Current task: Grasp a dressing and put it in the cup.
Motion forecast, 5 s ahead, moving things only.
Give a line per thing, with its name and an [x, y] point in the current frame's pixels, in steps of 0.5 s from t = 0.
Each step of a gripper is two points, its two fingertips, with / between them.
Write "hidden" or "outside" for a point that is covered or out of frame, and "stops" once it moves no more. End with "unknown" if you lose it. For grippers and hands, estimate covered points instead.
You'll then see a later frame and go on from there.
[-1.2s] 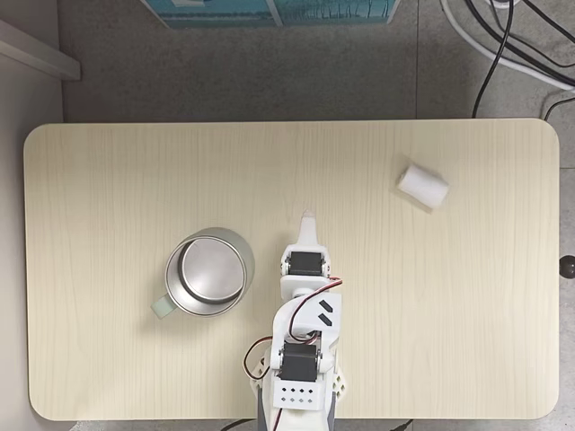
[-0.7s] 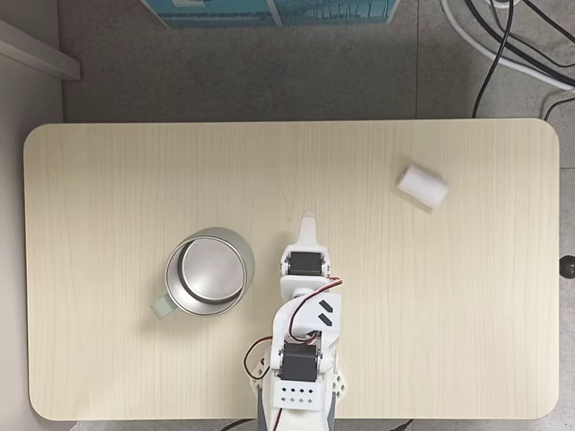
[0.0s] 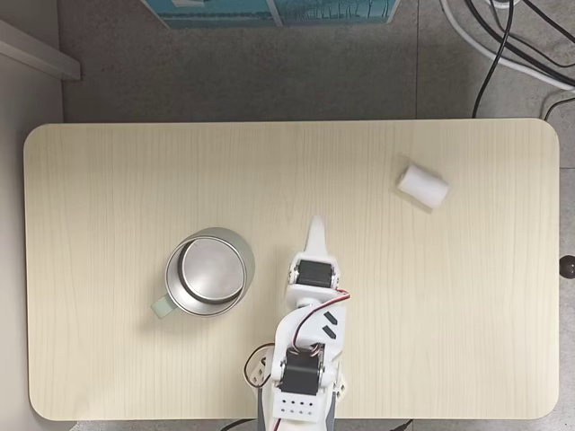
white gauze roll: [423, 186] [423, 186] [423, 186] [423, 186] [423, 185] [422, 182] hidden hidden [360, 221] [253, 247] [211, 267]
white robot gripper: [317, 216]/[317, 219] [341, 228]/[341, 232] [409, 207]/[401, 220] [439, 180]/[418, 212] [445, 171]/[415, 207] [434, 168]/[413, 199] [425, 172]/[414, 195] [418, 181]/[407, 203] [361, 207]/[356, 232] [248, 237]/[256, 258] [201, 261]/[219, 277]

